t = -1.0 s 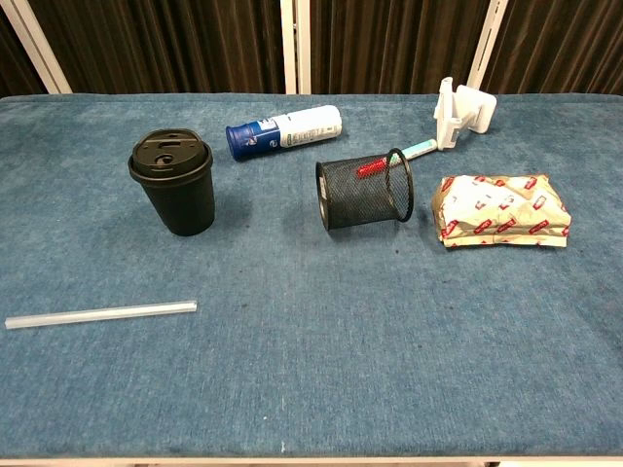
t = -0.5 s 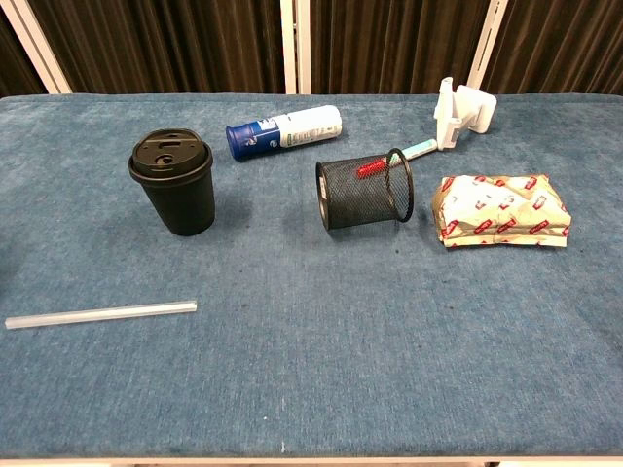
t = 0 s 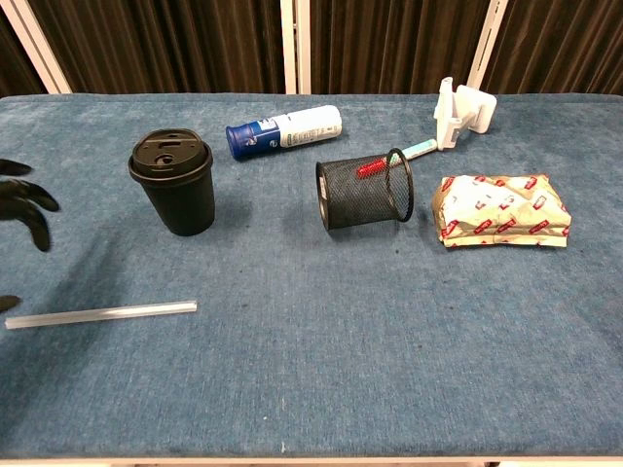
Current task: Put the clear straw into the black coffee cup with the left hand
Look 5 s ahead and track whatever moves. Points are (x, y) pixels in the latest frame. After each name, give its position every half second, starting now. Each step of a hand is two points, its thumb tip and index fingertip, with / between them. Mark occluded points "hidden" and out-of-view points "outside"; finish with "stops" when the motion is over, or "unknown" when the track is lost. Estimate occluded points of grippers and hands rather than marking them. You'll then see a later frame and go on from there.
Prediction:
clear plastic straw: (101, 314) (101, 314) (101, 314) (100, 312) (62, 220) (26, 11) (118, 29) (142, 59) (146, 80) (144, 95) (161, 146)
left robot hand: (19, 300)/(45, 249) (103, 321)/(123, 286) (116, 322)/(125, 304) (117, 319)/(121, 306) (95, 278)/(96, 264) outside (113, 8)/(108, 2) (141, 30)/(129, 18) (147, 57)/(135, 45) (146, 85)/(135, 70) (130, 90)/(136, 55)

